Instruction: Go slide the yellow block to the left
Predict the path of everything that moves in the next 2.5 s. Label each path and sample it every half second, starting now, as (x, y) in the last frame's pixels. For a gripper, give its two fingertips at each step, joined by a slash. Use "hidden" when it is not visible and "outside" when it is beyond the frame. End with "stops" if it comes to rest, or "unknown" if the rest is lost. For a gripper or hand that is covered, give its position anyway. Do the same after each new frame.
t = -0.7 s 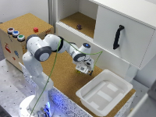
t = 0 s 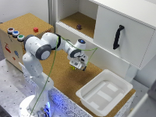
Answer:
yellow block: (73, 67) (68, 65) (63, 62) (60, 60) stops
gripper: (77, 66)/(77, 66) (71, 63)/(71, 63) (66, 60)/(66, 60) (63, 57)/(63, 57) (62, 52)/(62, 52) (62, 53)/(55, 52)

